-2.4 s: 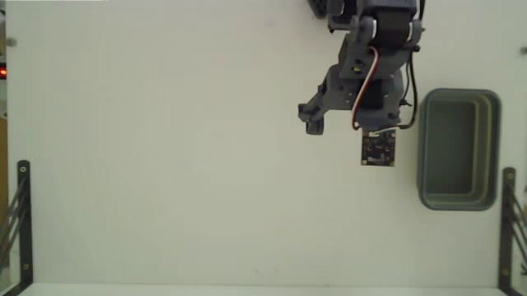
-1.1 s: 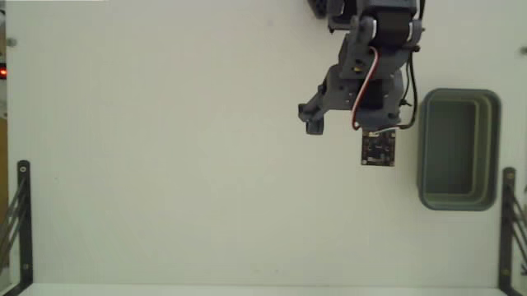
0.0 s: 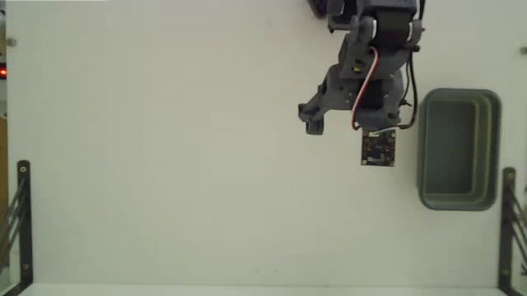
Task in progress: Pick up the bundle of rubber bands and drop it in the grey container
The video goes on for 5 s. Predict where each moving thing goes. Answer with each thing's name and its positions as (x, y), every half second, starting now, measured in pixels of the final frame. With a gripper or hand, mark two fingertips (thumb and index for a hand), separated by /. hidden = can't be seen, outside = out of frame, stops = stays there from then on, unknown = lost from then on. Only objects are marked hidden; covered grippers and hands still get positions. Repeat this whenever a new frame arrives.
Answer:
hand: outside outside (197, 2)/(172, 5) (207, 4)/(170, 8) outside outside outside outside outside outside outside

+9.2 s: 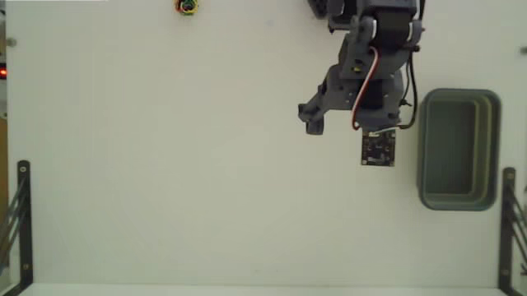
gripper: (356, 118)/(356, 52) (356, 118)/(356, 52) (356, 118)/(356, 52) (356, 118)/(356, 52) (346, 118)/(352, 53) (318, 112)/(338, 51) (293, 101)/(326, 47) (269, 85)/(315, 41) (249, 64)/(305, 32) (234, 40)/(297, 21) (224, 14)/(291, 10)

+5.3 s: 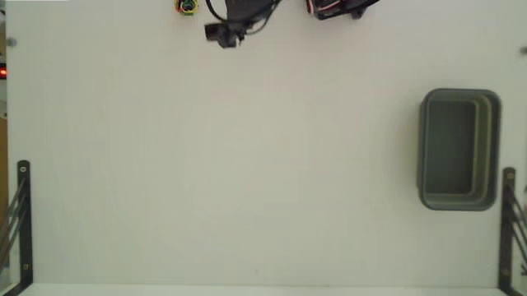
gripper: outside/(289, 3) outside/(288, 0) outside/(288, 0) outside/(288, 0) outside/(288, 0) outside/(288, 0) outside/(286, 1) outside/(274, 3) outside/(269, 4) (189, 0)/(259, 6) (181, 1)/(252, 7)

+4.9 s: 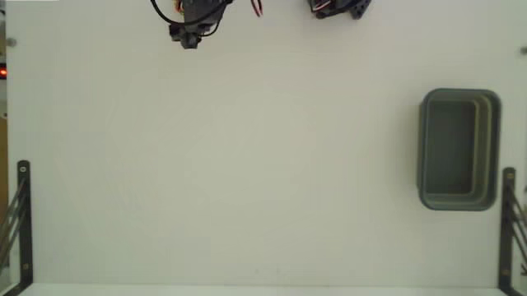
gripper: (181, 1)/(252, 7) (181, 2)/(252, 7) (179, 3)/(249, 9) (181, 5)/(249, 11) (183, 7)/(250, 13) (184, 9)/(249, 15) (186, 11)/(250, 16) (186, 12)/(249, 18) (186, 12)/(248, 18) (186, 12)/(246, 18) (185, 13)/(243, 18)

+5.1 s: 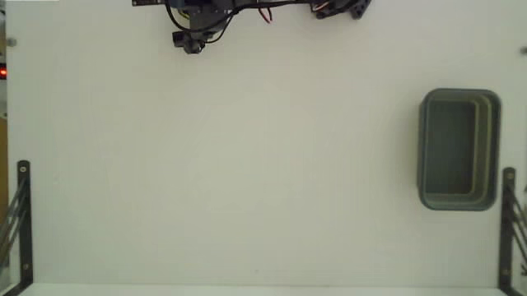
gripper: (185, 13)/(242, 18) (185, 13)/(239, 18) (185, 13)/(236, 18) (185, 14)/(233, 18) (184, 14)/(230, 18) (184, 14)/(227, 18) (184, 14)/(224, 18) (183, 14)/(220, 18) (183, 15)/(217, 18) (183, 15)/(213, 17) (183, 15)/(210, 17)

